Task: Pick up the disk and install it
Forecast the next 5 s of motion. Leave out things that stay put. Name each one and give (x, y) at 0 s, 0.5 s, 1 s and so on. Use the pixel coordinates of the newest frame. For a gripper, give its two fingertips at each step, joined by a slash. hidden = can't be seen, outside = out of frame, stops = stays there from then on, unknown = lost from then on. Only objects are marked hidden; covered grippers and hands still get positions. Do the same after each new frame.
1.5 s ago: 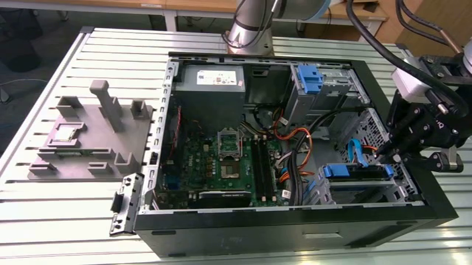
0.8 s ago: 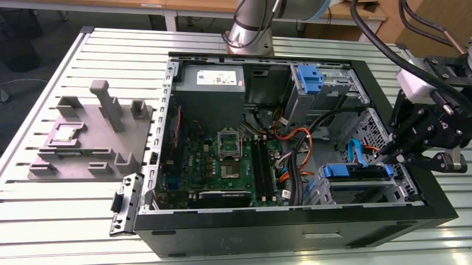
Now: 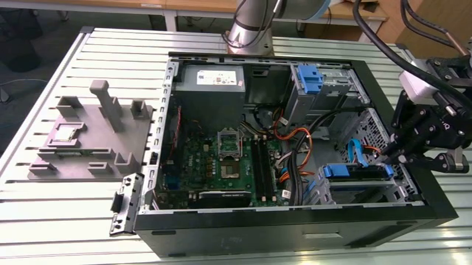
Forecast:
gripper: (393, 153)/(397, 161) (394, 152)/(397, 160) (394, 152)/(398, 160) (395, 153)/(397, 159) (395, 154)/(397, 158) (395, 154)/(396, 158) (392, 154)/(393, 157) (390, 155)/(392, 159) (390, 158)/(391, 162) (391, 161)/(393, 165) (391, 163)/(393, 167)

